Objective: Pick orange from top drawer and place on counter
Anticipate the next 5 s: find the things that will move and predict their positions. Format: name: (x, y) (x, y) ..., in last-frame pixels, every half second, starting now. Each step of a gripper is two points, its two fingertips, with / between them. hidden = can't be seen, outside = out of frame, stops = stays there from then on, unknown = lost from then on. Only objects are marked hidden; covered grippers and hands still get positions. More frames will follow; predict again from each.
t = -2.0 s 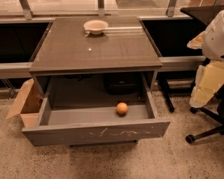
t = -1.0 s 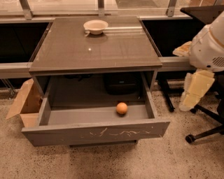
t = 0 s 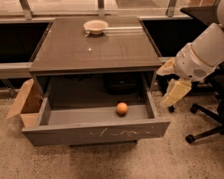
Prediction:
orange: (122, 108) (122, 108) (122, 108) (122, 108) (122, 108) (122, 108) (122, 108) (122, 108) (122, 108) (122, 109) (125, 105)
robot gripper: (157, 72)/(163, 105) (156, 65)/(166, 113) (145, 71)/(154, 117) (135, 78)/(144, 118) (129, 85)/(136, 115) (126, 91)/(132, 112) (123, 96)/(126, 108) (120, 96)/(125, 113) (118, 99)/(123, 115) (118, 102)/(121, 114) (120, 98)/(124, 109)

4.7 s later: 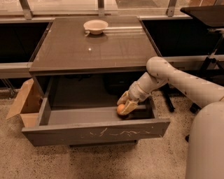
orange: (122, 109) (126, 102) (130, 95) (135, 85) (139, 68) (141, 57) (135, 48) (128, 39) (125, 39) (124, 42) (124, 47)
robot gripper: (118, 103)/(121, 114) (122, 95)/(125, 107) (126, 87)/(130, 99) (130, 77)/(134, 90) (134, 59)/(138, 74) (136, 47)/(139, 63) (131, 39)/(134, 54) (125, 29)/(126, 44) (123, 30)/(124, 43) (122, 33)/(123, 46) (122, 38)/(122, 50)

